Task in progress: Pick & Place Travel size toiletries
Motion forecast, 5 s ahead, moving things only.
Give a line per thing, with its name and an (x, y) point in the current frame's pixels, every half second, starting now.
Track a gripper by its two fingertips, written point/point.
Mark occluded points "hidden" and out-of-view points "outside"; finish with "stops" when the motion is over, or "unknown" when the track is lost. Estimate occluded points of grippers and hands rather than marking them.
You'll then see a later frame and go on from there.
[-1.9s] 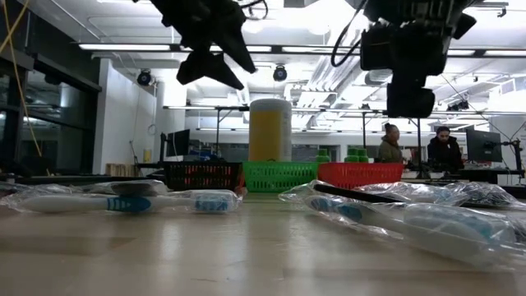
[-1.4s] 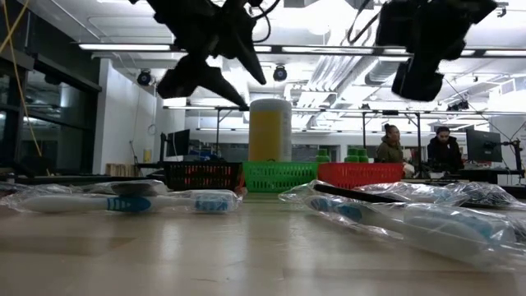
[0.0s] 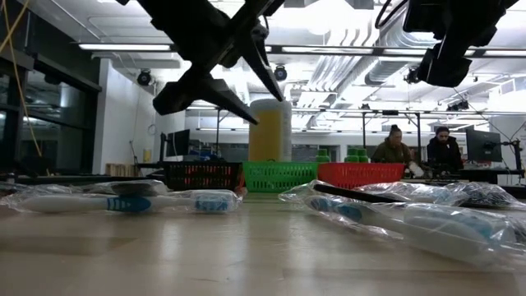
black comb: (381, 199) (381, 199) (381, 199) (381, 199) (403, 201) (436, 204) stops
robot's left gripper: (262, 119)/(284, 97) (294, 140)/(319, 113) (290, 149)/(319, 119) (305, 163)/(336, 128) (332, 183)/(367, 145) (322, 202)/(361, 166) (319, 204)/(358, 169) (318, 205)/(357, 170) (318, 205)/(357, 170) (318, 205)/(357, 170) (320, 199)/(358, 164)
robot's right gripper: (439, 63)/(430, 83) (435, 62)/(427, 82) (436, 62)/(426, 82) (436, 62)/(426, 81) (436, 62)/(426, 81) (453, 65)/(441, 85) (453, 68)/(441, 87) (454, 68)/(441, 87) (450, 60)/(435, 80) (468, 57)/(449, 78) (500, 55)/(498, 57)

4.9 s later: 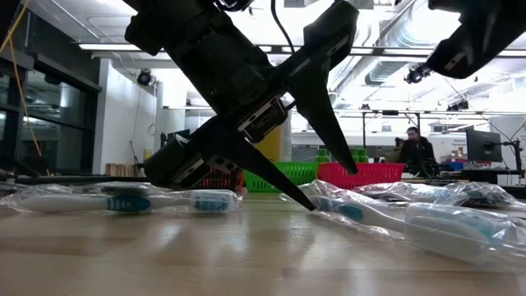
black comb: (436, 204) (436, 204) (436, 204) (436, 204) (436, 204) (435, 204) (433, 204) (416, 202) (377, 200) (354, 199) (350, 199)
wrapped blue and white toothbrush: (408, 224) (408, 224) (408, 224) (408, 224) (408, 224) (408, 224) (407, 224) (406, 224) (397, 225) (387, 226) (385, 226)
robot's left gripper: (318, 204)/(357, 170) (320, 198)/(359, 162) (293, 151)/(328, 117) (278, 159)/(313, 126) (271, 178)/(307, 148) (278, 189)/(315, 159) (293, 184)/(330, 151) (288, 202)/(325, 172) (284, 209)/(322, 180) (283, 207)/(324, 173) (289, 207)/(333, 168)
robot's right gripper: (488, 56)/(479, 65) (515, 44)/(515, 44) outside outside outside outside outside outside (487, 227)/(487, 227) (449, 218)/(449, 218) (434, 209)/(434, 209)

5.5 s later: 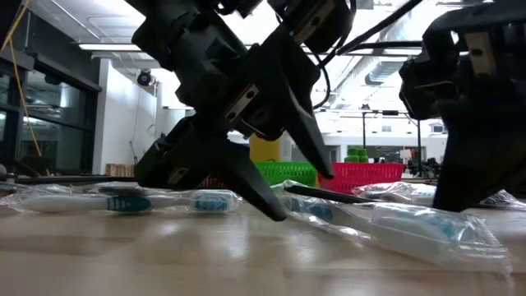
black comb: (352, 199) (352, 199) (349, 200) (337, 202) (324, 199) (321, 184) (333, 101) (311, 80) (284, 107) (267, 132) (270, 147)
wrapped blue and white toothbrush: (385, 226) (385, 226) (376, 227) (342, 229) (337, 229) (331, 228) stops
robot's left gripper: (286, 216)/(332, 174) (285, 217)/(331, 176) (284, 218)/(331, 178) (281, 218)/(329, 177) (280, 206)/(306, 182) (286, 187)/(288, 185) (307, 49)/(307, 48) (285, 78)/(286, 78) (267, 112)/(267, 112) (250, 138)/(250, 138) (250, 152)/(250, 152)
robot's right gripper: (435, 211)/(435, 211) (447, 200)/(448, 200) (461, 221)/(461, 222) (448, 235)/(448, 235) (449, 237)/(449, 237) (459, 225)/(459, 225) (422, 54)/(423, 54) outside (368, 2)/(368, 2) (355, 23)/(355, 23) (348, 38)/(348, 38)

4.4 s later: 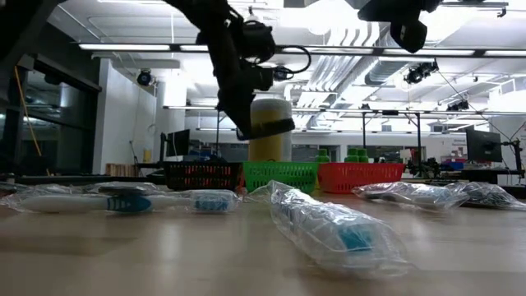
black comb: (266, 129) (269, 144) (274, 169) (276, 181) stops
robot's left gripper: (248, 134)/(248, 134) (250, 149)/(250, 149) (257, 152)/(257, 152) (234, 135)/(236, 135) (193, 133)/(195, 132) (125, 142)/(128, 140) (93, 150)/(97, 148) (96, 146)/(101, 142) (106, 146)/(112, 142) (98, 158)/(106, 152) (64, 164)/(79, 153)
robot's right gripper: (357, 18)/(357, 18) (350, 36)/(350, 36) (344, 48)/(344, 48) (345, 48)/(345, 48) (345, 45)/(345, 46) (345, 45)/(345, 45) (345, 47)/(345, 47) (348, 51)/(348, 51) (351, 57)/(351, 57) stops

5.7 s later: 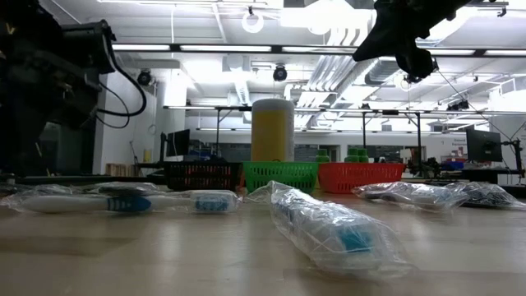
robot's left gripper: (12, 160)/(27, 147) outside/(13, 161) outside/(10, 170) outside outside outside (42, 151)/(42, 138) (43, 167)/(9, 156) (61, 182)/(18, 185) (63, 182)/(17, 184) (57, 190)/(8, 192)
robot's right gripper: (354, 60)/(354, 60) (354, 60)/(354, 60) (354, 60)/(354, 60) (354, 60)/(354, 60) (354, 60)/(354, 60) (354, 60)/(354, 60) (354, 60)/(354, 60) (354, 60)/(354, 60) (352, 63)/(352, 63) (346, 71)/(346, 71) (346, 71)/(346, 71)

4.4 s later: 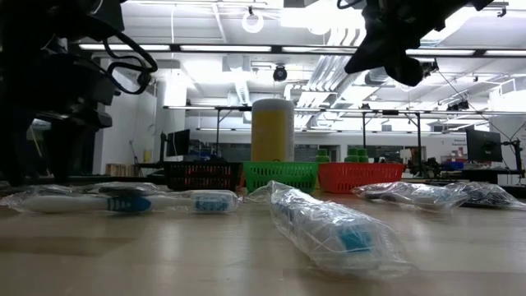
thin grey comb: (56, 192) (56, 192) (55, 191) (54, 190) (56, 185) (82, 159) (156, 112) (227, 87) (249, 106) (270, 125) (283, 136)
robot's left gripper: (64, 182)/(19, 185) (58, 186)/(10, 186) (48, 207)/outside (38, 209)/(12, 213) (42, 203)/(16, 207) (76, 175)/(55, 177) (174, 116)/(168, 114) (244, 70)/(246, 65) (276, 82)/(281, 79) (279, 124)/(285, 123) (278, 149)/(283, 149)
robot's right gripper: (346, 72)/(346, 72) (346, 71)/(346, 71) (345, 70)/(345, 70) (345, 70)/(345, 70) (345, 70)/(345, 70) (344, 69)/(344, 69) (341, 58)/(341, 59) (336, 51)/(336, 52) (330, 55)/(332, 67) (330, 56)/(331, 69) (332, 60)/(334, 72)

